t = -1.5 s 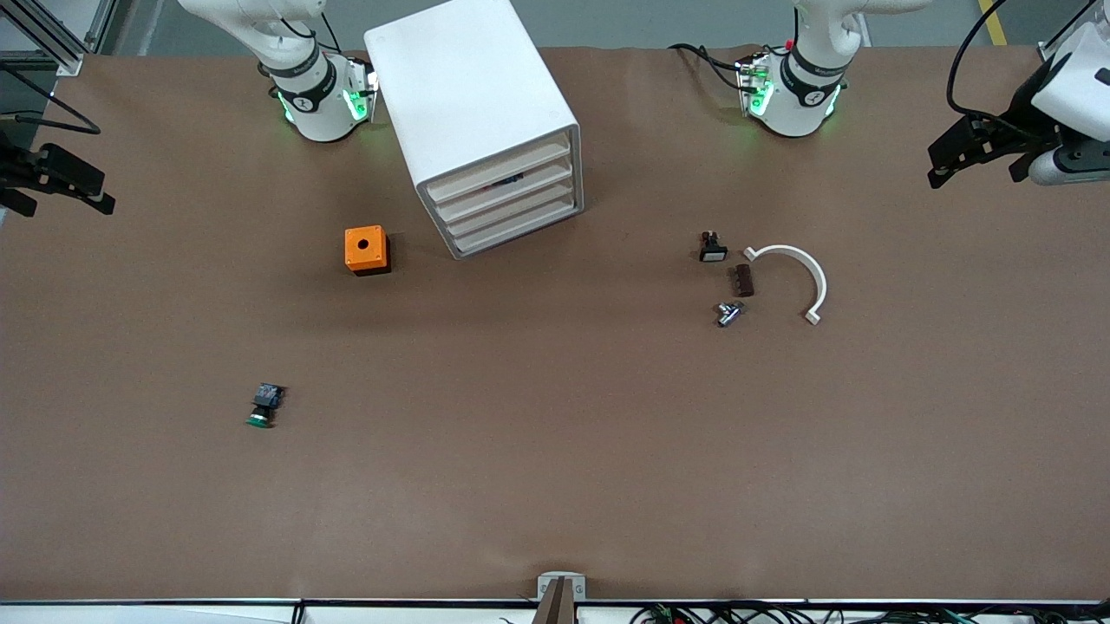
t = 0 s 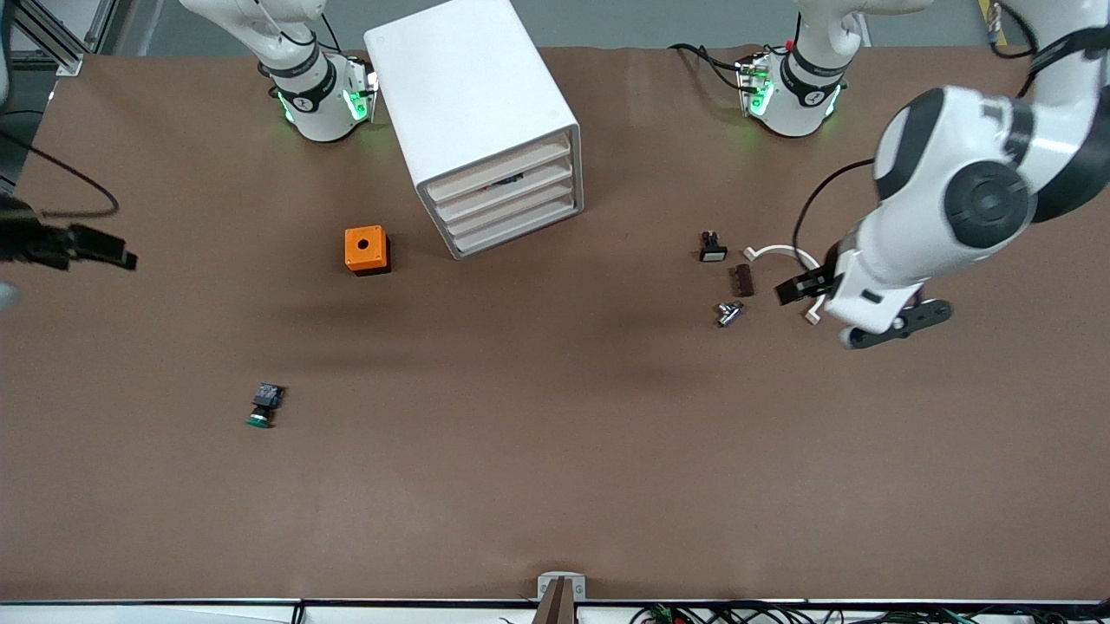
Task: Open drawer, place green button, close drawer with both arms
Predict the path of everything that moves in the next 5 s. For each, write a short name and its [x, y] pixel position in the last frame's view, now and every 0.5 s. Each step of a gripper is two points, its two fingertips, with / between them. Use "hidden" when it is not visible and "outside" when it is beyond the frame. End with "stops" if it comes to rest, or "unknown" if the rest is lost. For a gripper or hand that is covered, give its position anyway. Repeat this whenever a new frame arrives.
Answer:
green push button: [265, 406] [265, 406] [265, 406] [265, 406] [265, 406] [265, 406] [274, 398] [312, 367] [350, 335] [428, 292] [510, 259]
white drawer: [486, 156] [486, 156] [486, 156] [486, 156] [486, 156] [486, 156] [489, 163] [503, 192] [516, 222] [524, 238] [525, 241]
robot's left gripper: [786, 297]/[841, 277] [679, 324]/[716, 289] [631, 329]/[642, 282] [587, 304]/[584, 258] [559, 274]/[550, 246] [530, 241]/[520, 219] [518, 217]/[509, 199] [516, 212]/[514, 207] [545, 269]/[543, 264] [559, 304]/[553, 291] [611, 360]/[594, 320]
robot's right gripper: [73, 267]/[135, 267] [84, 323]/[146, 323] [168, 360]/[221, 364] [217, 391]/[264, 396] [241, 396]/[284, 404] [253, 393]/[290, 400] [263, 394]/[282, 398] [250, 374]/[270, 380] [332, 321]/[351, 332] [440, 277]/[455, 292] [520, 246]/[534, 260]

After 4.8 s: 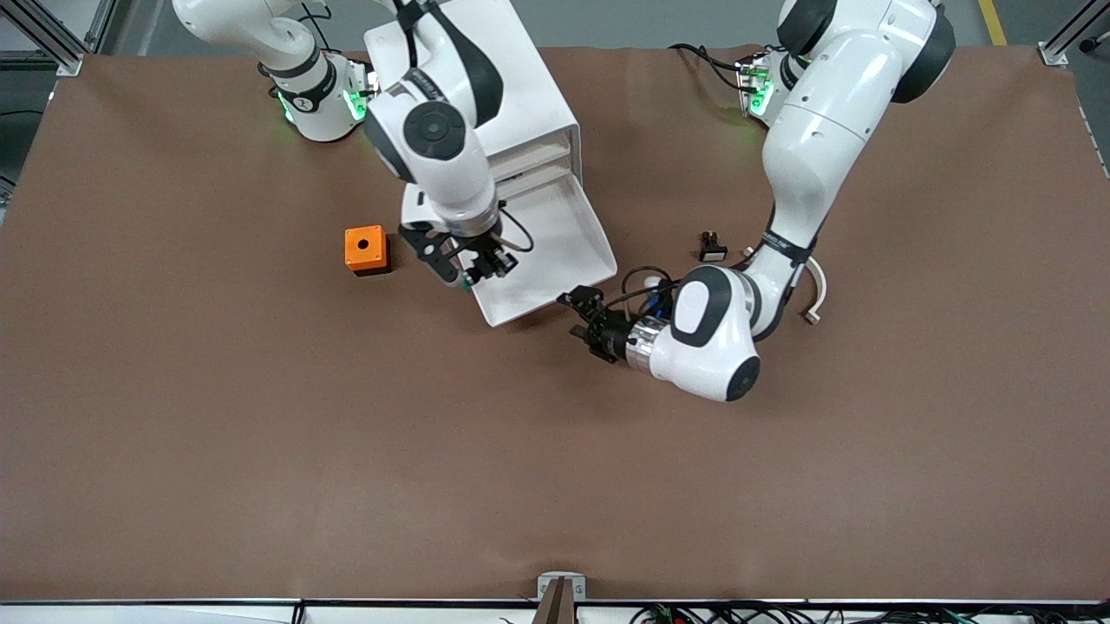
green push button: [482, 265] [535, 254] [544, 267] [545, 269] [539, 261] [527, 244] hidden hidden hidden hidden hidden
white drawer: [525, 241] [525, 241] [525, 241] [525, 241] [521, 233] [511, 213] [502, 191] [492, 170] [486, 156] stops
robot's left gripper: [570, 326]/[559, 298] [645, 380]/[630, 335] [642, 383]/[651, 332] [604, 378]/[631, 337] [547, 344]/[580, 314] [524, 307]/[557, 278] [498, 262]/[530, 235] [492, 249]/[523, 221] [534, 308]/[565, 276] [677, 348]/[717, 311] [824, 315]/[882, 284]
robot's right gripper: [485, 257]/[500, 271] [538, 245]/[551, 259] [548, 255]/[564, 273] [514, 254]/[556, 279] [358, 301]/[417, 312] [188, 305]/[252, 307] [108, 298]/[174, 297] [95, 293]/[161, 290] [90, 292]/[156, 290] [77, 291]/[143, 290] [39, 288]/[110, 289]

